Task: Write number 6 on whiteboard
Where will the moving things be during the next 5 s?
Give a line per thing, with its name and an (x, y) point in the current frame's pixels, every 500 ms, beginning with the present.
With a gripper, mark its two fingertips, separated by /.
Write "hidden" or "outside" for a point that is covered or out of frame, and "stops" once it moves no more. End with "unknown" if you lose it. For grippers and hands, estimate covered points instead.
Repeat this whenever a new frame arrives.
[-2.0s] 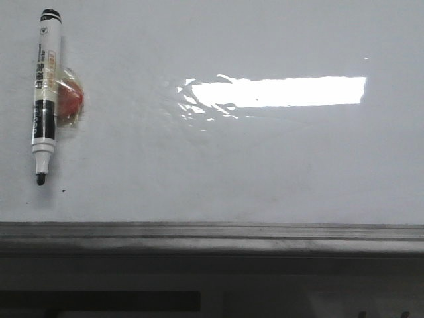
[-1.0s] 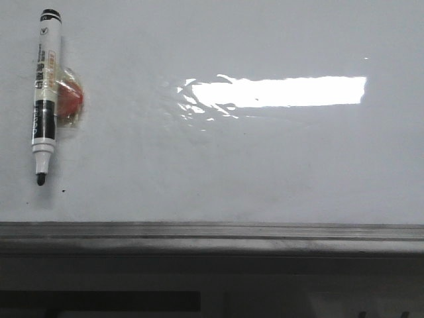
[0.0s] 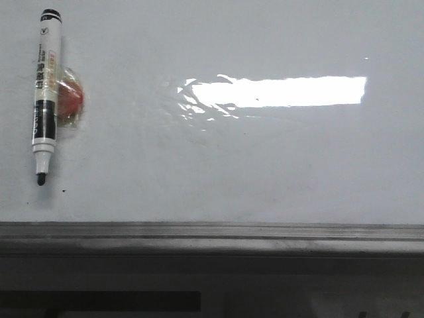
black whiteboard marker with red magnet: (50, 96) (50, 96) (50, 96) (50, 96) (50, 96) (50, 96) (60, 89) (70, 81) (81, 95) (93, 101) (108, 97)
left gripper: outside outside outside outside outside (9, 109)/(0, 99) (43, 114)/(22, 104) (77, 119)/(44, 109) (78, 150)/(49, 132) (82, 164)/(57, 139) (92, 163)/(68, 133)

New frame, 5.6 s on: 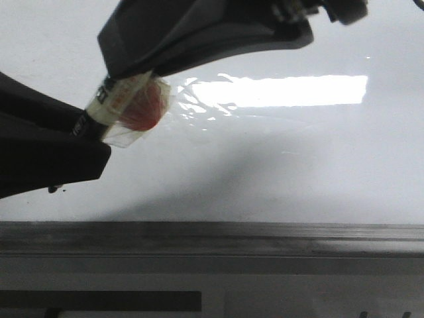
black whiteboard marker with red magnet: (125, 93) (155, 82) (230, 18) (221, 7) (226, 41) (175, 33) (130, 38) (113, 45) (98, 61) (44, 110) (45, 111)
left gripper: (105, 162)/(81, 126) (89, 146)/(71, 107) (21, 71)/(0, 58) (13, 60)/(0, 50) (13, 60)/(0, 50) (21, 53)/(0, 44) (82, 109)/(48, 77) (109, 129)/(72, 94) (96, 123)/(65, 104) (55, 148)/(23, 126) (68, 156)/(7, 77)
right gripper: (106, 60)/(152, 61) (138, 54)/(179, 55) (231, 0)/(260, 0) outside (223, 15)/(253, 21) (169, 3)/(205, 4) (131, 0)/(169, 0) (124, 0)/(161, 5) (131, 0)/(166, 10) (136, 0)/(168, 1) (136, 0)/(168, 1)

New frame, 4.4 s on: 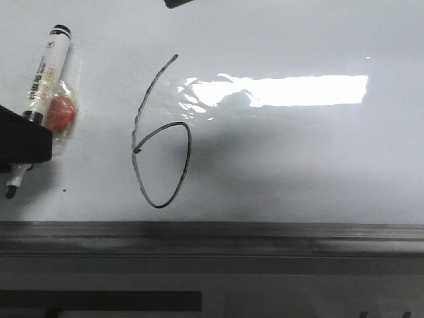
left gripper: (52, 146)/(26, 138) (68, 156)/(7, 77) outside outside outside outside outside outside outside outside outside

